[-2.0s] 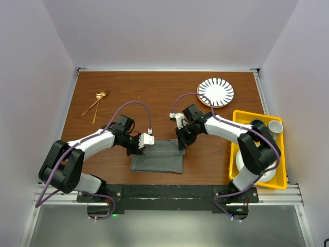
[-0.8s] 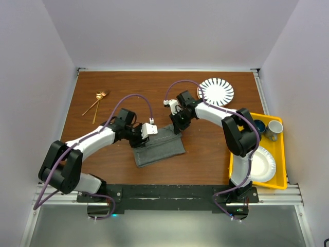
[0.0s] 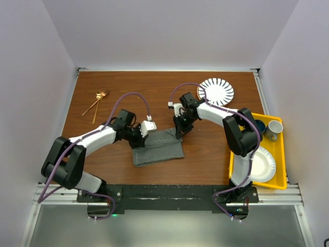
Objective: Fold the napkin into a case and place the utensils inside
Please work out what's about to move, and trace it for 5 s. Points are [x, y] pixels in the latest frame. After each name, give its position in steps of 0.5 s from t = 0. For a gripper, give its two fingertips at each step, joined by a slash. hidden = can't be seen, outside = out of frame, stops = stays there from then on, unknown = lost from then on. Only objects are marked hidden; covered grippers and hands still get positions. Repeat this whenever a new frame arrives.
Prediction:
robot's left gripper: [144, 144]/[145, 145] [166, 127]/[166, 127] [171, 127]/[171, 127] [169, 131]/[169, 131] [169, 131]/[169, 131] [165, 131]/[166, 131] [158, 139]/[158, 139] [157, 140]/[157, 140] [157, 137]/[158, 137] [167, 131]/[168, 131] [167, 129]/[168, 129]
robot's right gripper: [177, 138]/[177, 138] [177, 138]/[177, 138] [175, 138]/[175, 138] [174, 135]/[177, 134] [172, 132]/[175, 132] [174, 136]/[174, 136] [174, 137]/[174, 137] [175, 141]/[175, 141] [174, 143]/[174, 143] [172, 137]/[172, 137] [171, 133]/[172, 133]

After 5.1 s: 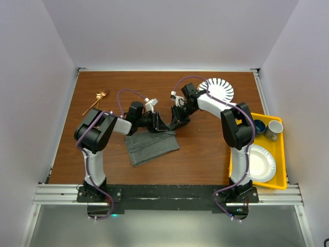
robot's left gripper: [166, 129]/[168, 129] [165, 124]/[168, 124] [165, 124]/[168, 123] [165, 123]/[168, 123] [164, 122]/[167, 121] [162, 115]/[165, 115] [162, 121]/[164, 120] [162, 118]/[165, 117] [164, 121]/[167, 120] [164, 124]/[166, 123] [166, 128]/[166, 128]
robot's right gripper: [171, 130]/[172, 130] [170, 128]/[174, 128] [170, 129]/[174, 129] [168, 124]/[172, 123] [167, 129]/[170, 129] [170, 129]/[170, 129] [170, 129]/[170, 129] [171, 126]/[171, 126] [171, 128]/[171, 128] [172, 130]/[172, 130] [172, 126]/[173, 126]

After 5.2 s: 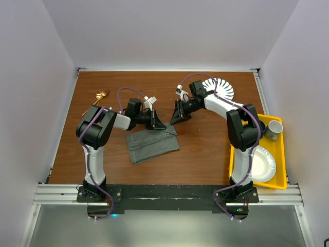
robot's left gripper: [166, 128]/[166, 128] [165, 128]/[166, 128] [149, 131]/[151, 131] [138, 138]/[139, 137] [132, 136]/[133, 136] [152, 137]/[154, 146] [158, 151]/[158, 159] [158, 155]/[158, 155] [159, 151]/[159, 155] [160, 155]/[160, 159] [160, 156]/[160, 156]
robot's right gripper: [170, 124]/[171, 124] [168, 135]/[169, 135] [169, 136]/[169, 136] [169, 136]/[170, 136] [169, 136]/[170, 136] [169, 136]/[170, 136] [170, 136]/[170, 136] [171, 139]/[172, 139] stops

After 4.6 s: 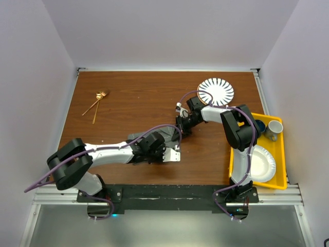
robot's left gripper: [160, 155]/[160, 158] [160, 156]/[160, 156] [160, 149]/[160, 154] [161, 155]/[161, 159] [161, 155]/[161, 155] [158, 145]/[158, 145] [154, 136]/[154, 138] [158, 146]/[160, 155] [161, 150]/[162, 152] [161, 151]/[161, 158] [162, 154]/[163, 155]

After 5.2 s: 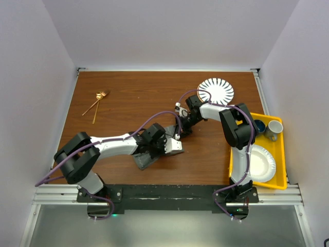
dark grey cloth napkin: [155, 146] [153, 143] [152, 141] [152, 141] [151, 142] [151, 142] stops
robot's left gripper: [162, 154]/[162, 154] [159, 146]/[159, 146] [156, 144]/[156, 144] [154, 146]/[154, 146] [153, 146]/[153, 146] [153, 146]/[153, 146] [153, 146]/[153, 146] [153, 146]/[153, 146] [153, 146]/[153, 146] [152, 145]/[153, 145] [150, 141]/[150, 140]
robot's right gripper: [173, 140]/[174, 140] [173, 140]/[174, 140] [173, 140]/[174, 140] [173, 130]/[177, 129] [170, 126]/[175, 122] [169, 139]/[169, 126] [165, 145]/[162, 132] [164, 144]/[162, 136] [164, 141]/[164, 141] stops

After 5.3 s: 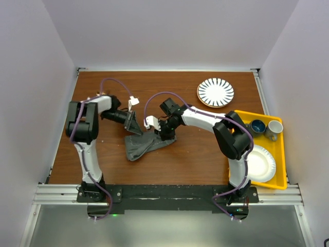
robot's left gripper: [143, 133]/[143, 133] [124, 128]/[128, 137] [147, 137]/[149, 149] [148, 142]/[149, 149] [148, 144]/[148, 144] [150, 148]/[150, 148] [150, 149]/[150, 149] [151, 148]/[151, 148] [154, 143]/[154, 143] [149, 143]/[149, 143] [149, 143]/[149, 143]
robot's right gripper: [163, 139]/[163, 139] [162, 140]/[162, 140] [162, 140]/[162, 140] [162, 140]/[162, 139] [162, 140]/[162, 140] [166, 142]/[166, 138] [160, 129]/[162, 126] [160, 136]/[160, 134] [160, 139]/[161, 138] [160, 139]/[160, 137] [166, 134]/[168, 130]

